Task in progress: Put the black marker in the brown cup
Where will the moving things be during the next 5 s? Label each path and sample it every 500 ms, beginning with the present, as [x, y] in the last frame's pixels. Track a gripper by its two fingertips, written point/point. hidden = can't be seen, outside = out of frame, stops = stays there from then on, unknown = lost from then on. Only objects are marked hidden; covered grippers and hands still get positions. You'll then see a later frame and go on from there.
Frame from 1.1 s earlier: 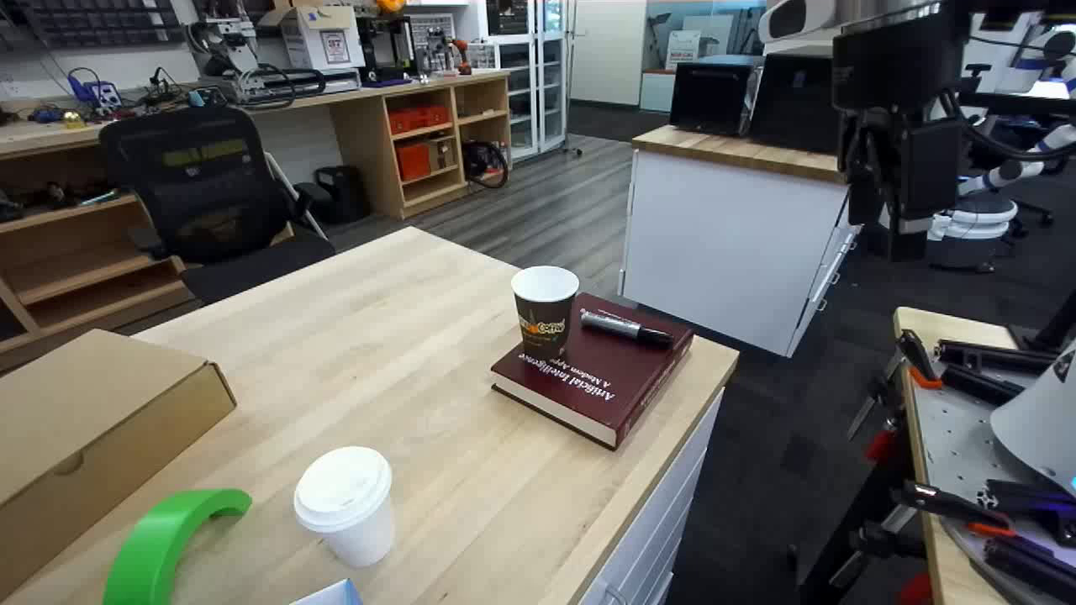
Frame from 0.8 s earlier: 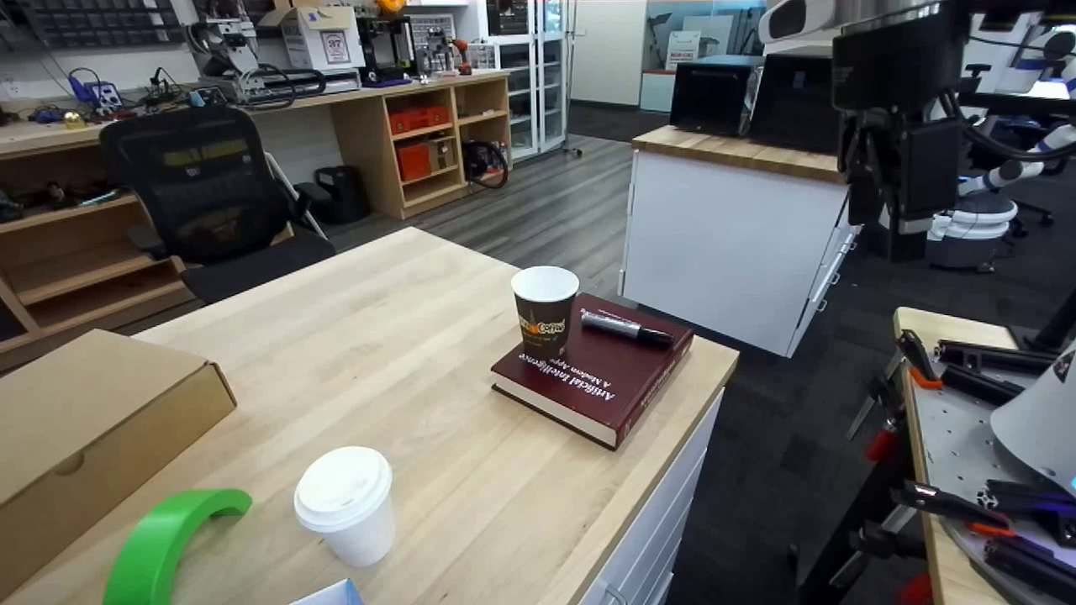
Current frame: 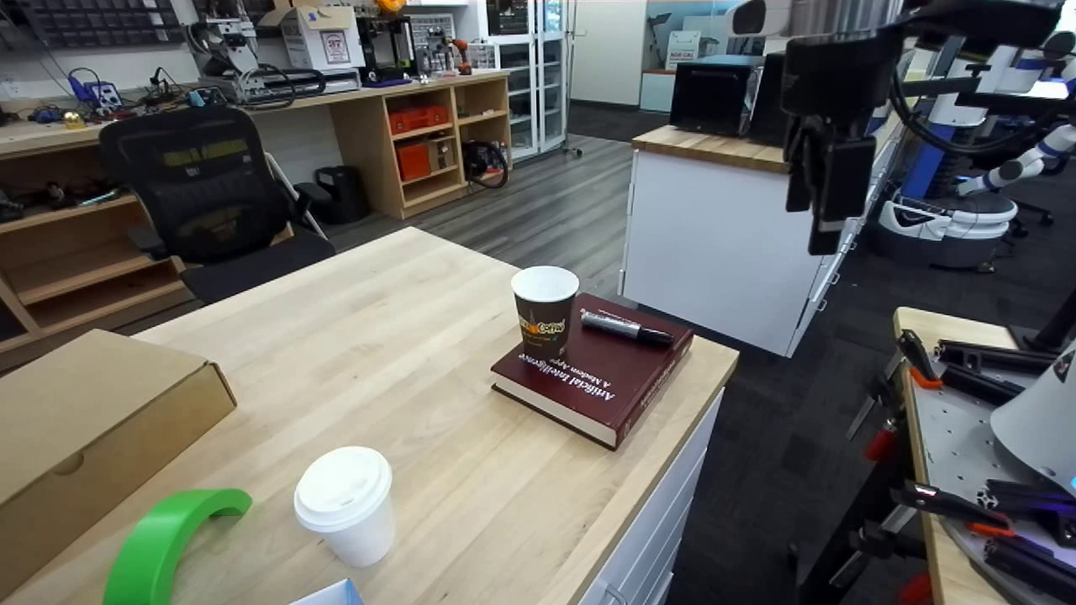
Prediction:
black and gray marker: [627, 328] [627, 328] [627, 328] [627, 328] [627, 328] [627, 328] [627, 328] [627, 328] [627, 328] [629, 302] [630, 273]
gripper: [798, 210]/[822, 249] [720, 223]/[722, 261] [697, 250]/[689, 286] [690, 262]/[679, 297] [686, 268]/[674, 303] [668, 291]/[655, 326] [660, 302]/[646, 337] [652, 323]/[640, 351] [640, 331]/[635, 341] [636, 318]/[631, 328] [639, 276]/[635, 285]

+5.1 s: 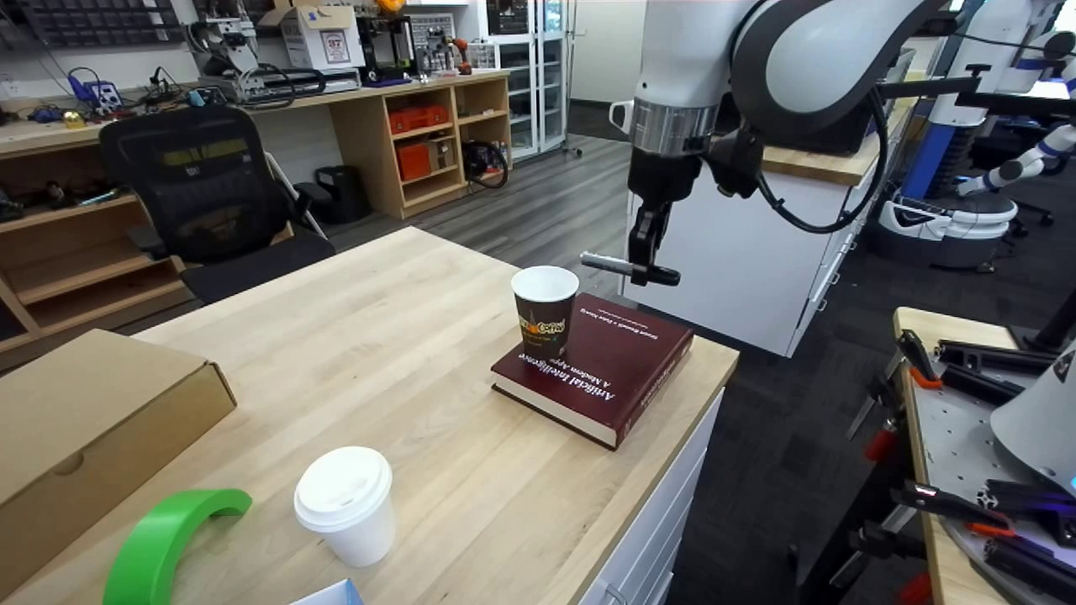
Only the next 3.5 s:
black and gray marker: [630, 269] [641, 240] [644, 228] [624, 234] [601, 243] [584, 253] [563, 272] [541, 292]
gripper: [642, 272]/[638, 281] [653, 239]/[652, 250] [658, 224]/[661, 235] [638, 227]/[643, 240] [611, 233]/[617, 246] [593, 243]/[603, 256] [570, 237]/[590, 258] [554, 218]/[593, 260]

